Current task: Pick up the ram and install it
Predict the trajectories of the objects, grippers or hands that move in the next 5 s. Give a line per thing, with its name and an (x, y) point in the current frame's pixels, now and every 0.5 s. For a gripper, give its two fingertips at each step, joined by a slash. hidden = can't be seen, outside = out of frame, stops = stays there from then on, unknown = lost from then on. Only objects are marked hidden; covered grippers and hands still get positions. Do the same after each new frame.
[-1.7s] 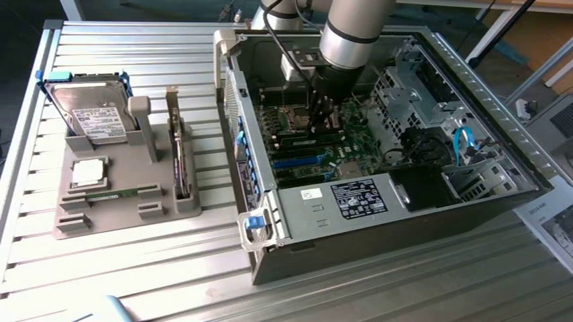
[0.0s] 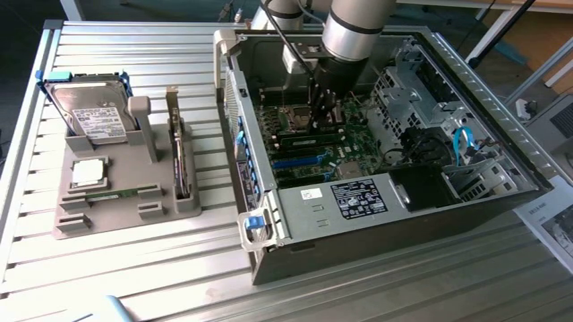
gripper: (308, 173)/(308, 173) (306, 173)/(306, 173) (304, 173)/(304, 173) (300, 173)/(300, 173) (296, 173)/(296, 173) (291, 173)/(291, 173) (287, 172)/(287, 173) (284, 172)/(284, 173) (280, 172)/(280, 172) stops

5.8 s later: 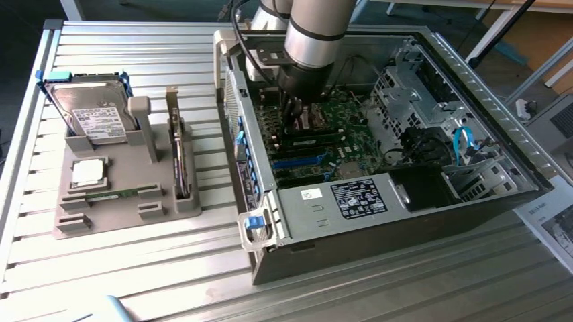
gripper: (278, 176)/(278, 176) (278, 176)/(278, 176) (278, 177)/(278, 177) (278, 177)/(278, 177) (278, 178)/(278, 178) (278, 178)/(278, 178) (278, 178)/(278, 179) (278, 178)/(278, 178) (279, 175)/(279, 175) (279, 170)/(279, 170) (280, 162)/(280, 163)

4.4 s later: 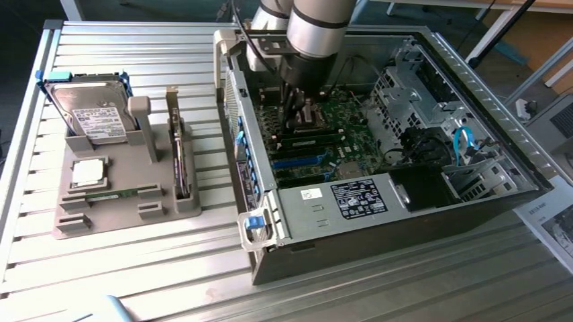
gripper: (279, 171)/(279, 171) (279, 165)/(279, 165) (280, 157)/(280, 157) (281, 150)/(281, 150) (281, 146)/(281, 146) (281, 140)/(281, 140) (282, 140)/(282, 140) (290, 140)/(290, 140) (297, 140)/(297, 140) (303, 141)/(303, 141) (312, 141)/(312, 141)

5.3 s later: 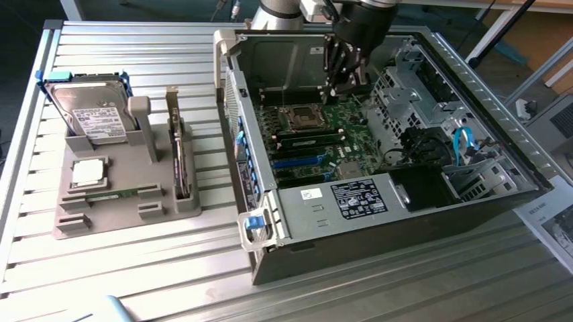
gripper: (317, 141)/(317, 141) (325, 141)/(325, 141) (335, 141)/(335, 141) (335, 141)/(335, 142) (335, 141)/(335, 142) (336, 139)/(336, 139) stops

